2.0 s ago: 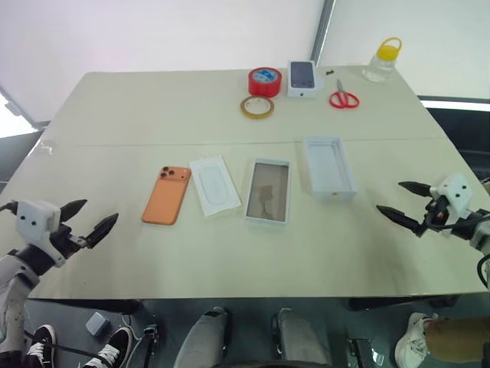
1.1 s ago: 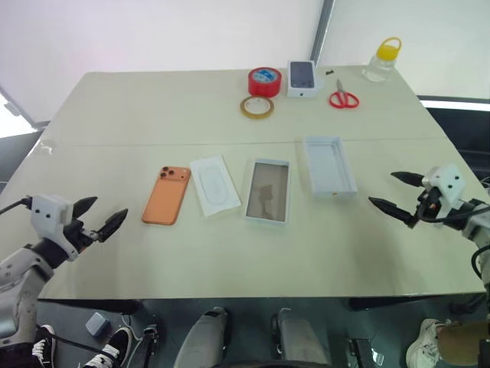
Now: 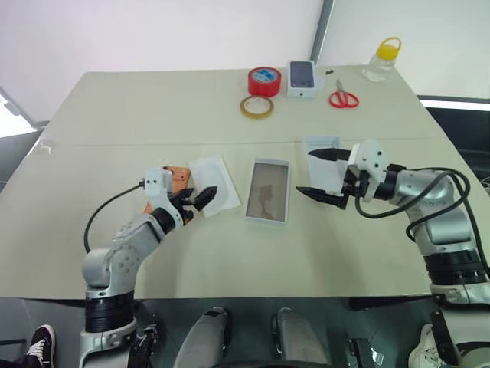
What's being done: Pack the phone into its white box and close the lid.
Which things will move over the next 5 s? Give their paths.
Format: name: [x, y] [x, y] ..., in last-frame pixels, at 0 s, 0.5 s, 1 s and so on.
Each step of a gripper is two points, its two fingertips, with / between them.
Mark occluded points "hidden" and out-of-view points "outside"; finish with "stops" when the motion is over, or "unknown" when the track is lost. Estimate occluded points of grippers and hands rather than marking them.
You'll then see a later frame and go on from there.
white insert tray: [215, 185] [216, 185] [218, 184] [223, 182] [225, 182] [204, 157] [229, 175] [244, 186] [246, 199] stops
white box base: [269, 192] [269, 192] [269, 192] [269, 192] [269, 192] [255, 197] [248, 202] stops
left gripper: [194, 188]/[217, 186] [200, 194]/[219, 189] [206, 197]/[215, 190] [211, 199]/[213, 194] [212, 195]/[214, 192] [191, 172]/[192, 169] [214, 188]/[216, 186] [230, 197]/[231, 195] [240, 203]/[242, 201] [187, 173]/[206, 174] [167, 173]/[189, 181]
right gripper: [308, 153]/[296, 187] [310, 153]/[297, 187] [303, 158]/[290, 192] [265, 195]/[257, 231] [263, 217]/[262, 224] [250, 225]/[248, 231] [242, 226]/[241, 236] [298, 185]/[292, 206] [290, 173]/[283, 195] [243, 182]/[243, 186] [246, 193]/[245, 196]

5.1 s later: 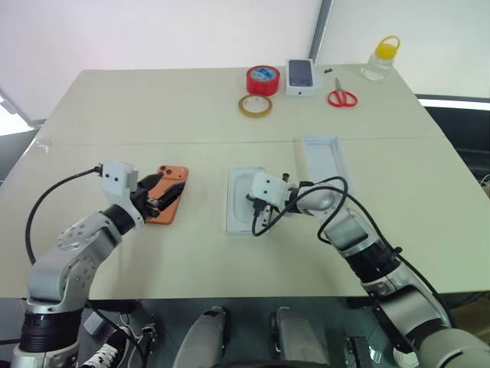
orange phone: [167, 195] [167, 195] [167, 195] [167, 195] [164, 196] [165, 196] [171, 196] [171, 195] [172, 192] [163, 192] [169, 180]
left gripper: [163, 173]/[185, 182] [164, 171]/[186, 181] [165, 168]/[186, 179] [153, 172]/[172, 177] [137, 188]/[148, 184] [158, 202]/[164, 198] [167, 205]/[173, 201] [169, 206]/[174, 202] [173, 205]/[175, 202] [168, 202]/[169, 199] [175, 190]/[177, 187]
right gripper: [247, 195]/[246, 198] [246, 205]/[245, 208] [243, 217]/[242, 219] [231, 197]/[231, 200] [197, 181]/[196, 183] [181, 201]/[180, 203] [183, 202]/[182, 204] [184, 202]/[183, 205] [185, 202]/[184, 205] [182, 185]/[181, 189] [241, 221]/[243, 249]

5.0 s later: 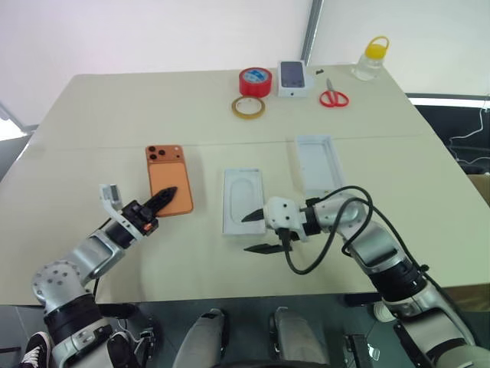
orange phone: [169, 180] [183, 179] [187, 177] [202, 170] [209, 178] [219, 194] [224, 194] [228, 194] [233, 193] [233, 192] [229, 185]
white insert tray: [243, 202] [245, 202] [237, 200] [228, 189] stops
white box base: [243, 202] [245, 203] [237, 202] [228, 191] stops
left gripper: [175, 190]/[177, 187] [189, 190]/[190, 187] [193, 187]/[195, 184] [208, 181]/[210, 178] [213, 186]/[215, 183] [217, 192]/[220, 186] [219, 192]/[223, 187] [222, 193]/[225, 189] [224, 198]/[227, 195] [223, 198]/[226, 195] [219, 191]/[222, 187]
right gripper: [241, 221]/[243, 249] [242, 226]/[243, 249] [238, 229]/[237, 233] [231, 211]/[229, 221] [261, 184]/[256, 214] [279, 176]/[272, 204] [275, 175]/[268, 204] [272, 174]/[265, 203] [271, 173]/[264, 203] [270, 173]/[263, 202] [267, 171]/[259, 200]

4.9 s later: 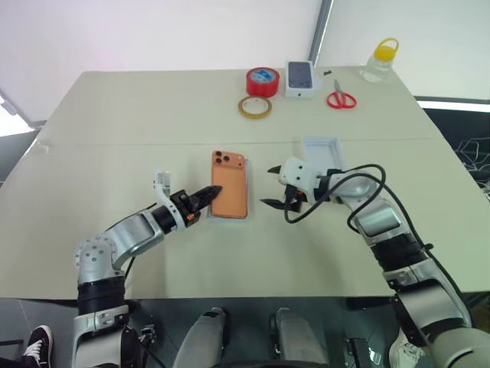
orange phone: [229, 185] [229, 185] [229, 187] [229, 189] [230, 189] [232, 189] [232, 189] [271, 196] stops
white box base: [229, 191] [229, 191] [229, 191] [229, 191] [230, 192] [232, 192] [232, 192] [271, 198] stops
left gripper: [219, 191]/[222, 187] [219, 191]/[223, 187] [220, 189]/[225, 184] [220, 188]/[228, 182] [220, 185]/[225, 182] [180, 174]/[181, 172] [209, 187]/[211, 186] [249, 199]/[250, 198] [251, 199]/[252, 197] [247, 198]/[248, 196] [233, 189]/[234, 188]
right gripper: [267, 171]/[260, 200] [266, 171]/[259, 200] [266, 171]/[259, 200] [266, 171]/[259, 200] [264, 171]/[256, 200] [260, 180]/[260, 182] [253, 186]/[253, 189] [289, 188]/[289, 190] [292, 192]/[292, 194] [295, 194]/[295, 197] [302, 188]/[302, 190]

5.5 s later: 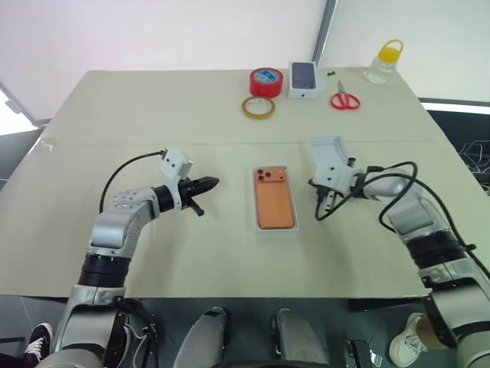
white box lid with orange phone picture: [334, 166] [337, 164] [337, 163] [337, 163] [336, 163] [334, 163] [330, 159] [315, 146] [247, 143] [231, 146] [230, 178]
left gripper: [218, 180]/[219, 181] [212, 177]/[218, 187] [208, 175]/[220, 195] [213, 173]/[229, 199] [217, 177]/[236, 202] [217, 177]/[236, 201] [216, 172]/[236, 196] [215, 167]/[237, 190] [195, 156]/[217, 174] [185, 149]/[207, 166] [184, 155]/[204, 167]
right gripper: [309, 181]/[309, 183] [315, 178]/[312, 181] [315, 174]/[309, 178] [313, 180]/[305, 186] [311, 174]/[304, 179] [307, 170]/[302, 176] [305, 160]/[305, 167] [299, 140]/[298, 150] [240, 151]/[238, 149] [227, 156]/[224, 153] [224, 180]/[222, 179]

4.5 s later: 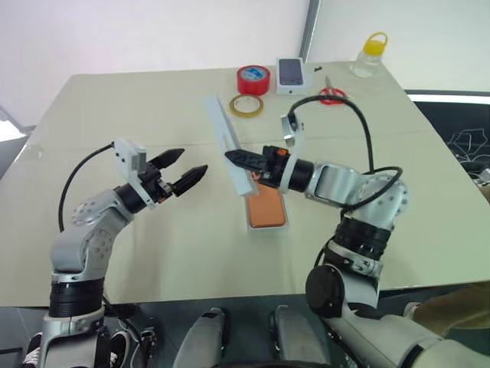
white box base: [266, 199] [266, 199] [266, 199] [267, 199] [269, 198] [271, 198] [271, 198] [272, 198] [274, 198] stops
white box lid with orange phone picture: [231, 146] [230, 178] [228, 193] [231, 194] [240, 190] [253, 190] [260, 194] [265, 194] [270, 195] [274, 194] [276, 193]
left gripper: [185, 149]/[207, 166] [184, 155]/[204, 167] [186, 157]/[205, 168] [204, 171]/[215, 177] [228, 183]/[229, 185] [245, 184]/[246, 185] [255, 188]/[257, 190] [252, 191]/[253, 193] [249, 194]/[249, 196] [248, 193]/[249, 195] [250, 187]/[251, 189]
right gripper: [227, 156]/[224, 153] [224, 180]/[222, 179] [220, 190]/[218, 188] [225, 188]/[223, 185] [235, 183]/[233, 180] [261, 181]/[258, 177] [297, 173]/[294, 170] [294, 177]/[292, 176] [292, 180]/[291, 182] [293, 182]/[292, 184] [295, 182]/[294, 184]

